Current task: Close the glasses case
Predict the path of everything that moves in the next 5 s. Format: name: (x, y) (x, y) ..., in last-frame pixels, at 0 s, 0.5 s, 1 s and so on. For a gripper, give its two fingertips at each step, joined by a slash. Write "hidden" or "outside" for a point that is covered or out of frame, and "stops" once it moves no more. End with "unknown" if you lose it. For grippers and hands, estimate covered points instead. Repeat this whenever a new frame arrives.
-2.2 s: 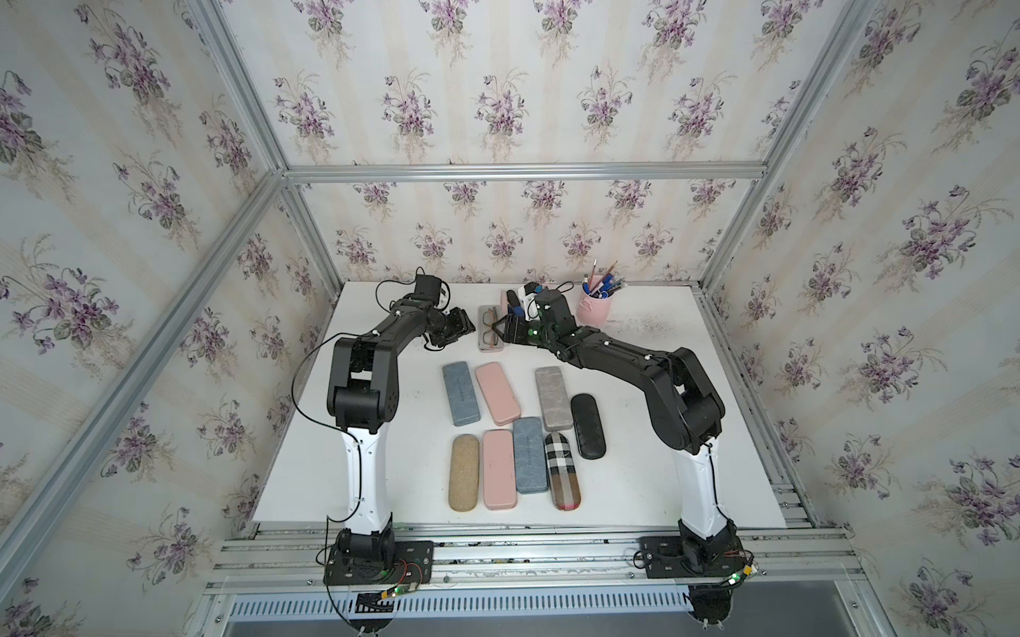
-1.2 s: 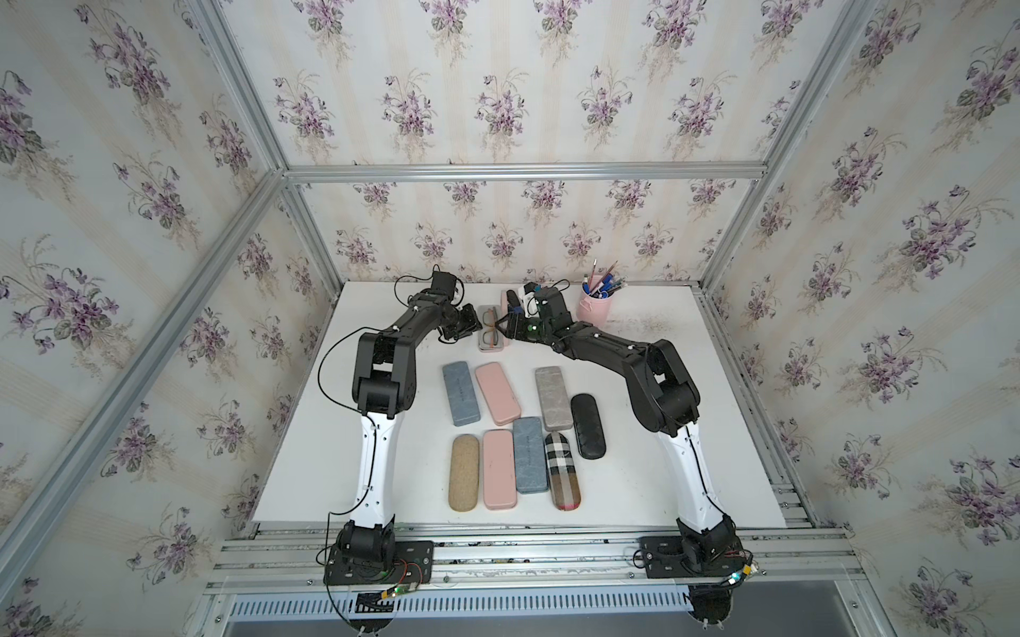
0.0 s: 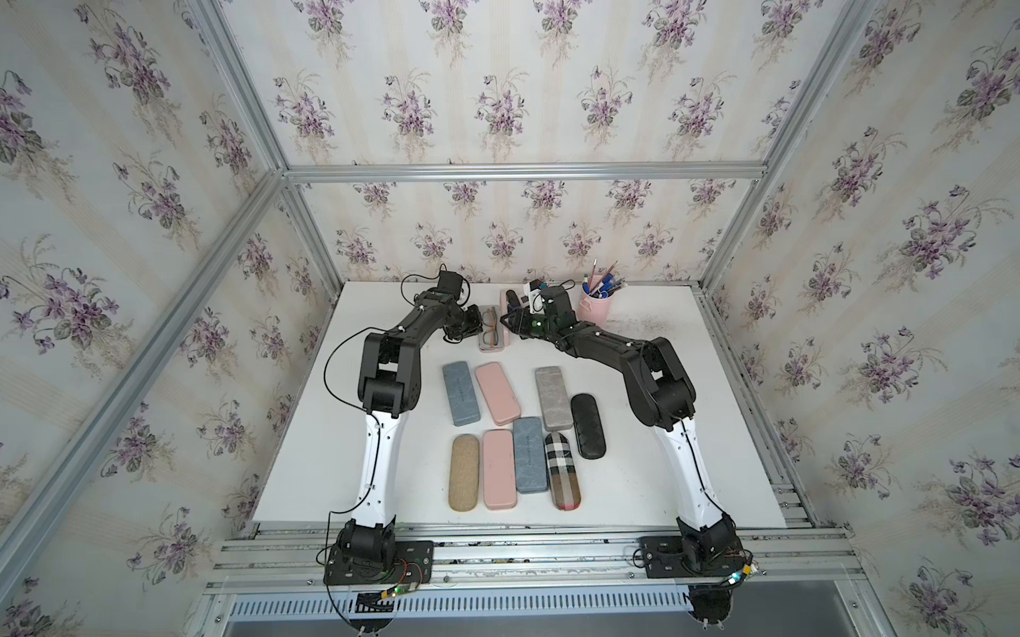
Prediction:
pink glasses case: (492, 326) (491, 325) (490, 325) (483, 326) (475, 328) (475, 328) (480, 329) (493, 331) (505, 342) (513, 353) (515, 359)
robot's left gripper: (478, 330)/(482, 329) (478, 331)/(481, 330) (478, 331)/(480, 330) (467, 331)/(480, 326) (454, 328)/(474, 319) (450, 325)/(469, 315) (471, 332)/(485, 324) (485, 334)/(497, 328) (498, 343)/(510, 338) (509, 362)/(522, 358) (511, 376)/(524, 373)
robot's right gripper: (500, 320)/(508, 322) (498, 320)/(504, 322) (486, 329)/(493, 331) (486, 331)/(492, 333) (485, 337)/(492, 339) (483, 325)/(495, 328) (483, 334)/(493, 337) (495, 336)/(505, 339) (507, 343)/(517, 344) (519, 360)/(529, 361) (520, 373)/(533, 373)

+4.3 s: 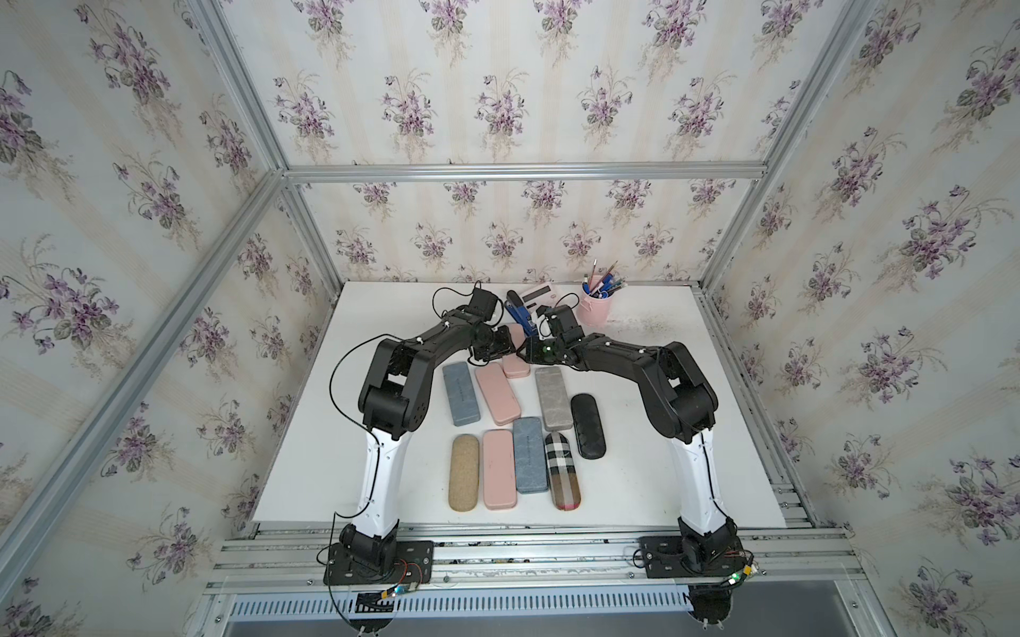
pink glasses case: (512, 350) (514, 357) (517, 363) stops
robot's left gripper: (505, 355)/(518, 350) (510, 373)/(524, 370) (509, 373)/(530, 368) (498, 362)/(529, 358) (472, 381)/(507, 380) (458, 394)/(494, 392) (454, 397)/(490, 394) (432, 402)/(467, 392) (377, 388)/(414, 368) (352, 402)/(390, 383) (378, 376)/(416, 369)
robot's right gripper: (515, 353)/(525, 354) (520, 371)/(531, 372) (524, 359)/(539, 359) (549, 456)/(568, 452) (562, 512)/(582, 506) (563, 532)/(575, 530) (566, 524)/(578, 523) (563, 508)/(576, 507) (584, 408)/(618, 414) (636, 373)/(679, 382) (648, 382)/(691, 388)

